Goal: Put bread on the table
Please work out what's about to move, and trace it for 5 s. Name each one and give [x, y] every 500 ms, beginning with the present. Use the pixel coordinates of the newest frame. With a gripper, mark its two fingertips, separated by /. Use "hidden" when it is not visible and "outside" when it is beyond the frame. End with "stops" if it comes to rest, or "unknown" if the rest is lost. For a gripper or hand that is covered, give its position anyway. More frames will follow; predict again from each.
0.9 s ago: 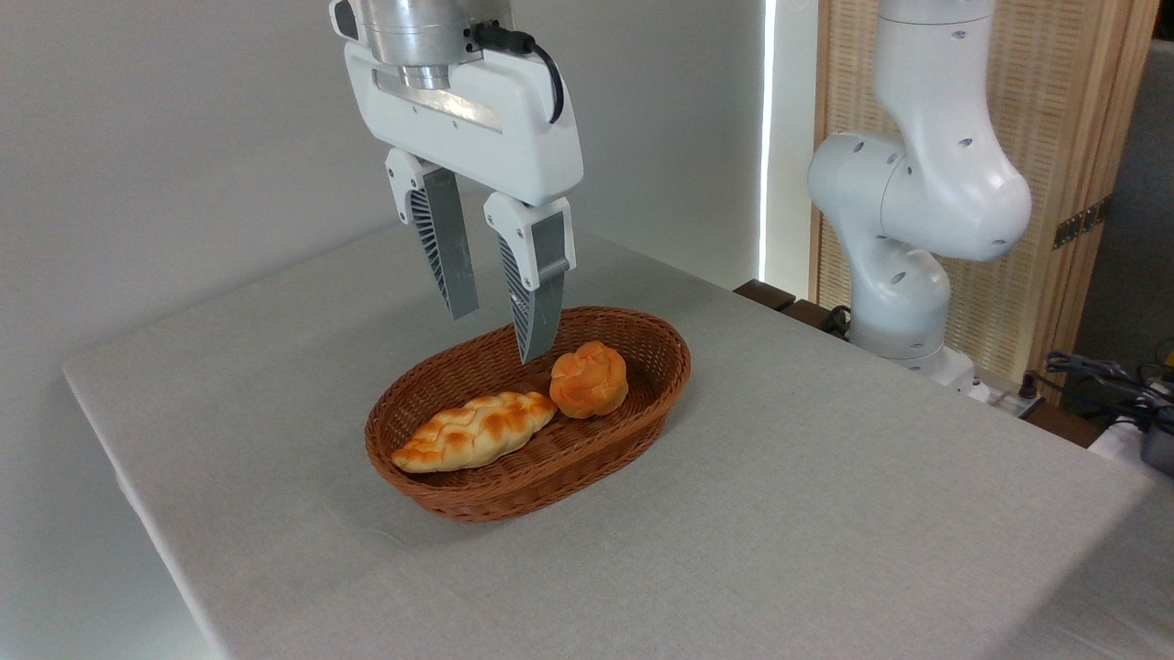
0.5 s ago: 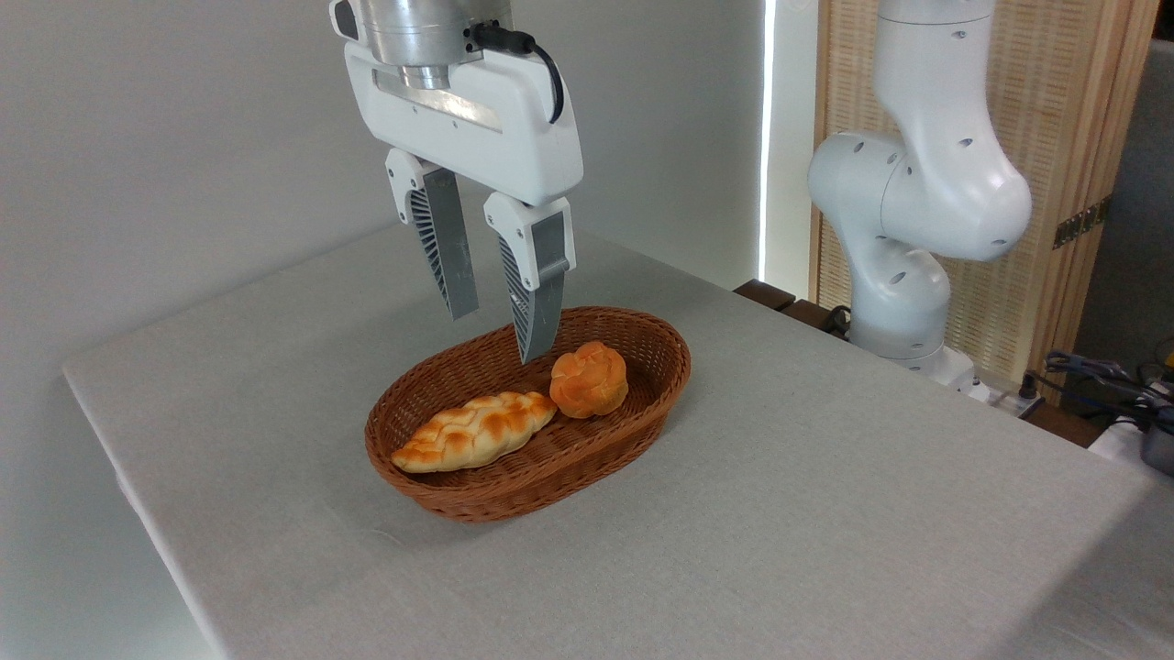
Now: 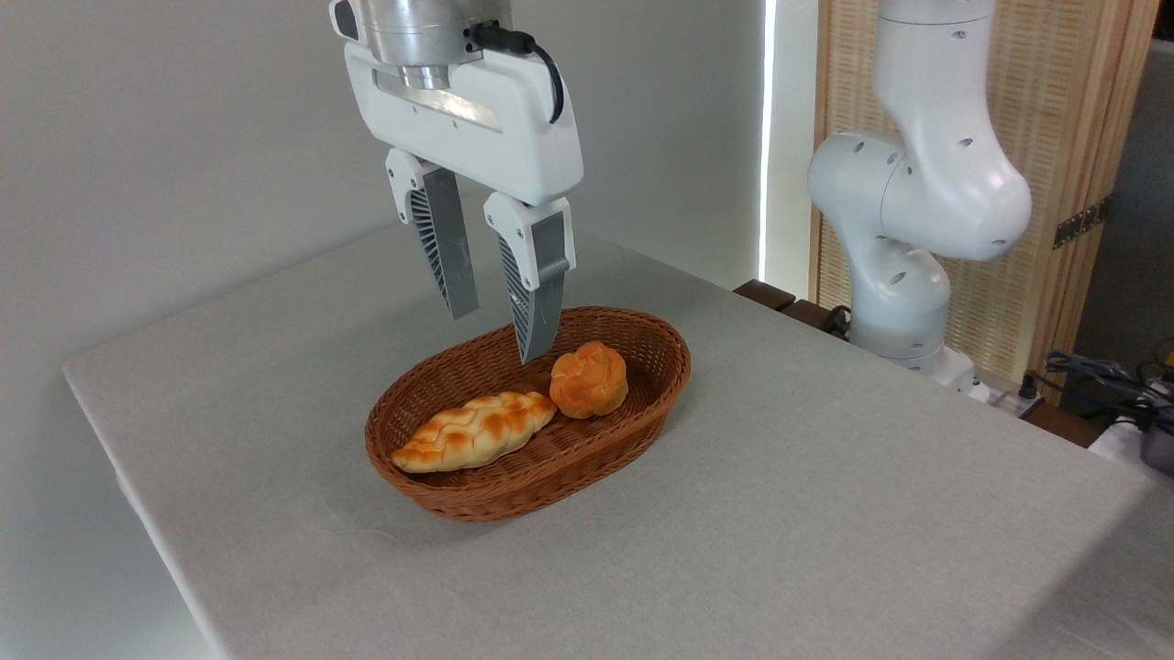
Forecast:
round orange bread roll: [589, 379] [589, 379] [589, 379] [589, 379] [589, 379] [589, 379] [589, 379] [589, 379] [589, 378] [588, 378] [581, 420]
robot gripper: [464, 313]/[534, 359] [461, 312]/[531, 358] [480, 310]/[533, 355] [541, 319]/[590, 357] [561, 329]/[608, 367] [567, 339]/[612, 377] [569, 345]/[611, 382] [570, 352]/[611, 389] [570, 358]/[610, 395] [577, 367]/[602, 389] [575, 411]/[594, 426]

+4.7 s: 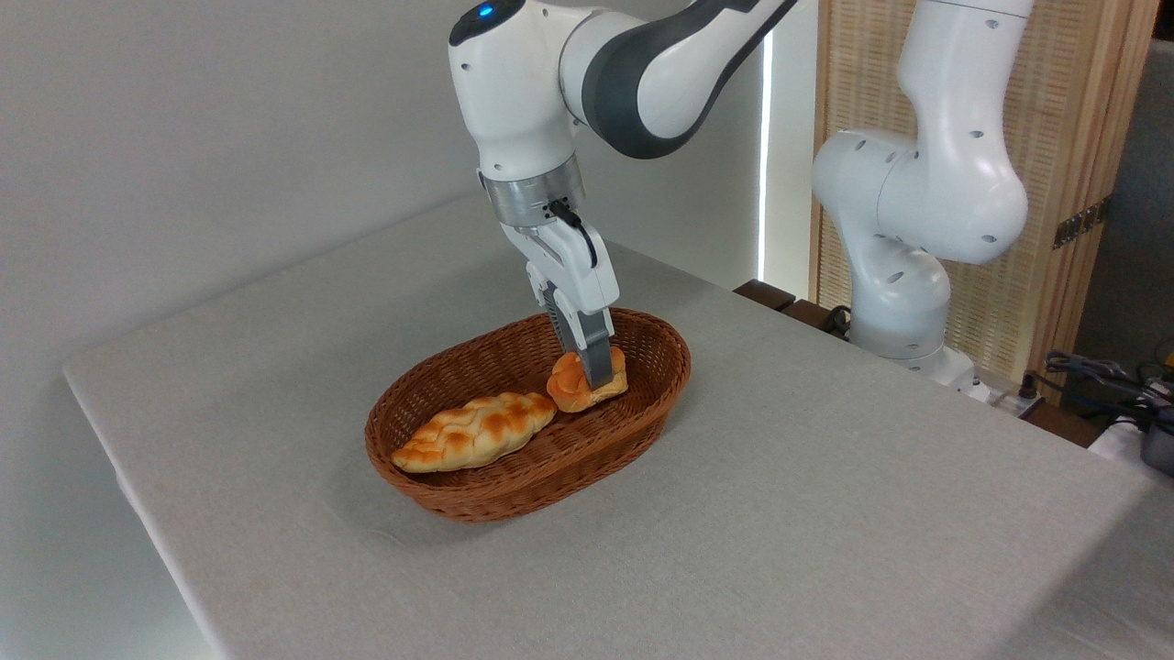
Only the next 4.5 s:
round orange bread roll: [587, 378] [577, 448] [566, 518] [556, 589] [562, 596] stops
robot gripper: [581, 372]/[598, 385] [570, 438]/[591, 453] [559, 503]/[583, 522] [548, 568]/[576, 590] [540, 549]/[590, 595] [503, 443]/[567, 498] [460, 318]/[525, 369] [446, 309]/[509, 357] [448, 308]/[512, 352] [453, 305]/[518, 350]

